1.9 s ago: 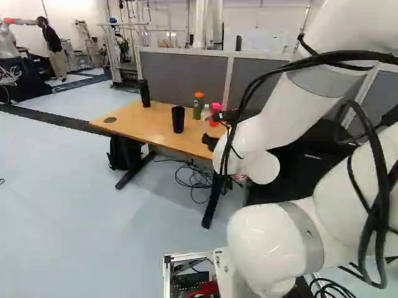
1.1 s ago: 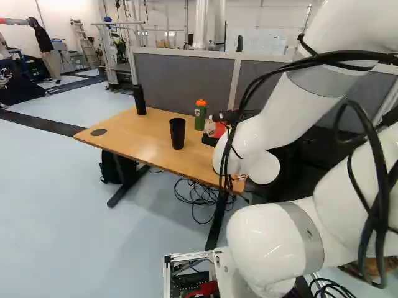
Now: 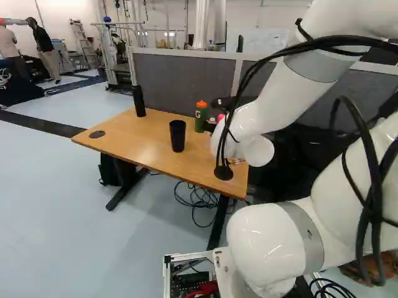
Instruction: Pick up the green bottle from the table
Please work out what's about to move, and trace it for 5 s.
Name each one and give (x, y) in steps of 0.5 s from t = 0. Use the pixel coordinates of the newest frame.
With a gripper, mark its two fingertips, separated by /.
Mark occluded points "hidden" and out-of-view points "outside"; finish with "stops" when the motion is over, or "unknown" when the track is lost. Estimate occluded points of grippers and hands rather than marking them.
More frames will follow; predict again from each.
robot's right gripper: (203, 120)/(229, 120) (201, 109)/(227, 109) (200, 98)/(225, 98) (198, 92)/(222, 92) (196, 92)/(219, 92) (194, 95)/(216, 95) (192, 98)/(214, 98) (190, 102)/(211, 102) (188, 105)/(209, 105) (188, 109)/(208, 109) (191, 112)/(207, 112)

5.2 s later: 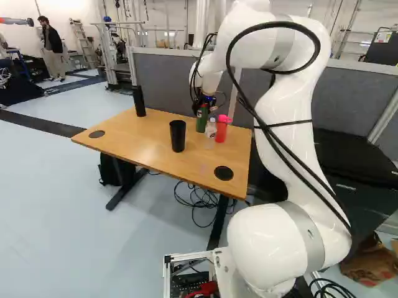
green bottle with orange cap: (202, 116) (203, 115) (204, 113) (206, 110) (206, 104) (207, 99) (207, 92) (208, 88) (208, 86) (210, 88) (212, 89)
robot's right gripper: (196, 113)/(201, 113) (198, 111)/(199, 111) (200, 109)/(201, 109) (201, 105)/(202, 105) (202, 99)/(203, 99) (202, 92)/(203, 92) (203, 85)/(204, 85) (203, 79)/(204, 79) (204, 79)/(205, 79) (205, 80)/(207, 80) (207, 81)/(208, 81)

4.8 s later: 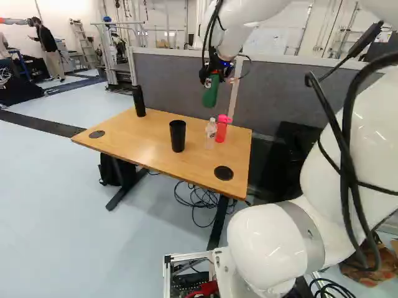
green bottle with orange cap: (211, 89) (213, 91) (213, 91) (214, 91) (214, 91) (214, 91) (214, 92) (214, 96) (214, 103) (213, 113) (214, 125)
robot's right gripper: (206, 80)/(208, 80) (207, 81)/(209, 81) (208, 82)/(209, 82) (208, 82)/(209, 82) (208, 82)/(209, 82) (208, 82)/(209, 82) (208, 83)/(210, 83) (208, 86)/(210, 86) (208, 92)/(210, 92) (209, 101)/(210, 101) (211, 113)/(212, 113)

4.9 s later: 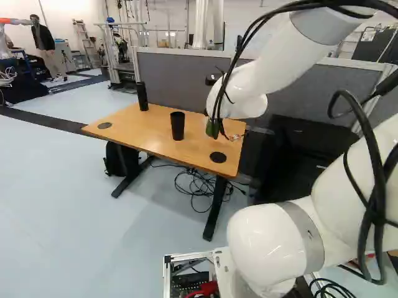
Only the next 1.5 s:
green bottle with orange cap: (214, 123) (216, 132) (217, 140) (218, 144)
robot's right gripper: (210, 111)/(212, 111) (212, 120)/(213, 120) (214, 127)/(215, 127) (215, 130)/(216, 130)

